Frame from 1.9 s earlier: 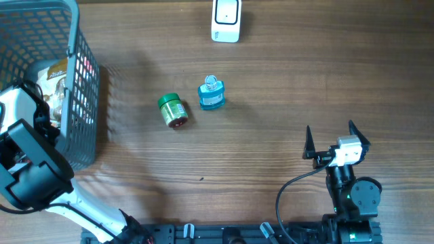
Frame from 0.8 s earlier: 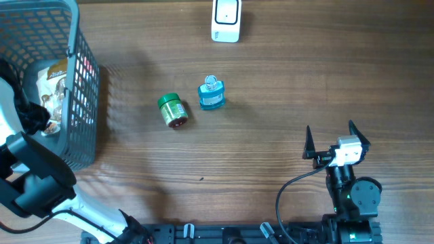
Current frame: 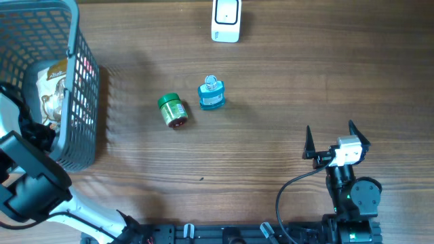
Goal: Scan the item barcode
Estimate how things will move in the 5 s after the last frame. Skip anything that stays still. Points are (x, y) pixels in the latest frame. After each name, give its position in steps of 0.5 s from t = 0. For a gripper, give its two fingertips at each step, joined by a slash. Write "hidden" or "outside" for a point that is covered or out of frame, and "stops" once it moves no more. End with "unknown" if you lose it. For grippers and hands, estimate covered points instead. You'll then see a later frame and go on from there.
black and red wrapper: hidden hidden hidden hidden (42, 153) hidden hidden hidden (49, 115) (60, 107) (62, 108)
beige and brown snack pouch: (57, 96) (57, 96) (57, 97) (56, 98) (56, 98) (56, 98) (56, 98) (56, 96) (56, 80) (55, 92) (54, 95)
robot's left gripper: (31, 170)/(47, 151) (39, 171)/(48, 159) (44, 165)/(44, 165) (45, 166)/(45, 166) (33, 166)/(46, 146) (42, 165)/(51, 151) (46, 166)/(48, 162) (46, 164)/(46, 164) (80, 120)/(80, 120) (83, 94)/(83, 94) (61, 125)/(74, 93)

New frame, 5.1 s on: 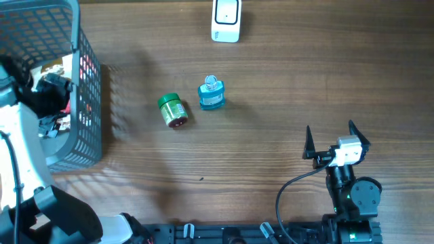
robot's left gripper: (59, 120)/(73, 87) (63, 120)/(61, 85) (67, 119)/(61, 87) (74, 116)/(74, 97) (78, 113)/(78, 105) (65, 115)/(65, 94) (72, 120)/(82, 92) (72, 120)/(82, 95) (78, 117)/(83, 104) (81, 113)/(84, 106) (80, 108)/(81, 103)

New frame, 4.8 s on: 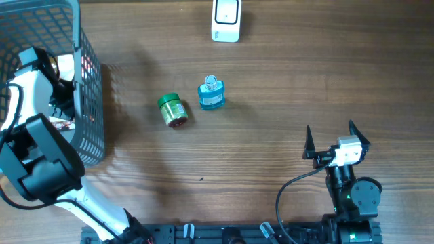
beige and brown snack pouch: (55, 94) (55, 96) (55, 98) stops
robot's left gripper: (82, 111)/(84, 106) (73, 100)/(73, 98) (74, 121)/(81, 104) (81, 121)/(84, 112) (81, 116)/(81, 116) (83, 123)/(83, 123) (76, 116)/(76, 116) (71, 130)/(85, 100) (83, 131)/(90, 116) (89, 120)/(89, 119) (94, 119)/(94, 119)

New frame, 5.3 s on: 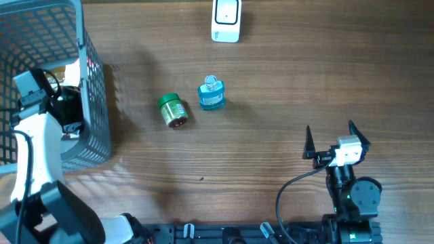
black and red wrapper: (73, 103) (73, 100) (75, 103) (76, 104) (76, 104) hidden hidden hidden (77, 95) (89, 79) (149, 74)
small red and white packet: (88, 65) (88, 65) (88, 65) (88, 65) (88, 65) (88, 65) (92, 66) (97, 68) (100, 69) (100, 69) hidden
robot's left gripper: (91, 106)/(91, 106) (66, 99)/(66, 99) (58, 54)/(58, 54) (58, 55)/(54, 47) (66, 106)/(70, 73) (86, 125)/(94, 96) (89, 111)/(91, 100) (95, 100)/(95, 100) (80, 89)/(81, 88) (57, 72)/(57, 71) (148, 55)/(148, 55)

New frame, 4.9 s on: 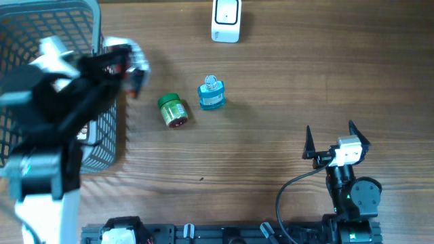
blue mouthwash bottle: (212, 94) hidden (207, 82) (206, 78) (204, 73) stops
black and red wrapper: (134, 68) (248, 112) (243, 129) stops
beige and brown snack pouch: (62, 102) (62, 102) (62, 102) (62, 102) (62, 102) (62, 102) (62, 102) (61, 103) (49, 107) (35, 102) (72, 73)
small red and white packet: hidden (100, 69) (100, 69) (100, 69) (100, 69) (100, 69) (100, 69) (99, 69) (85, 71) stops
robot's left gripper: (129, 54)/(129, 54) (243, 100)/(243, 99) (237, 123)/(242, 122) (232, 127)/(263, 120) (62, 74)/(87, 38) (41, 82)/(76, 71) (50, 105)/(85, 106) (43, 116)/(66, 115) (49, 125)/(49, 125) (37, 114)/(37, 114) (72, 66)/(73, 66)

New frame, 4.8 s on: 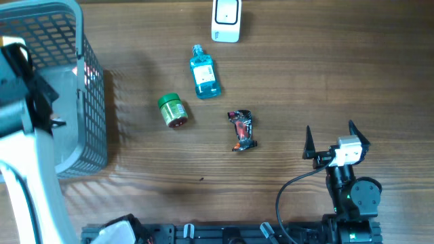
beige and brown snack pouch: (26, 83) (141, 58) (191, 90) (231, 115) stops
small red and white packet: (85, 71) (85, 71) (85, 71) (85, 71) (86, 71) (87, 71) (84, 72) (83, 73) (59, 80) (98, 74) (173, 88)
robot's left gripper: (25, 93)/(25, 93) (155, 73)/(155, 73) (225, 116)/(228, 117) (204, 33)/(251, 39) outside/(22, 39) (65, 96)/(87, 72) (70, 89)/(91, 67) (81, 85)/(89, 76) (76, 94)/(76, 94) (48, 67)/(48, 67) (195, 98)/(195, 98)

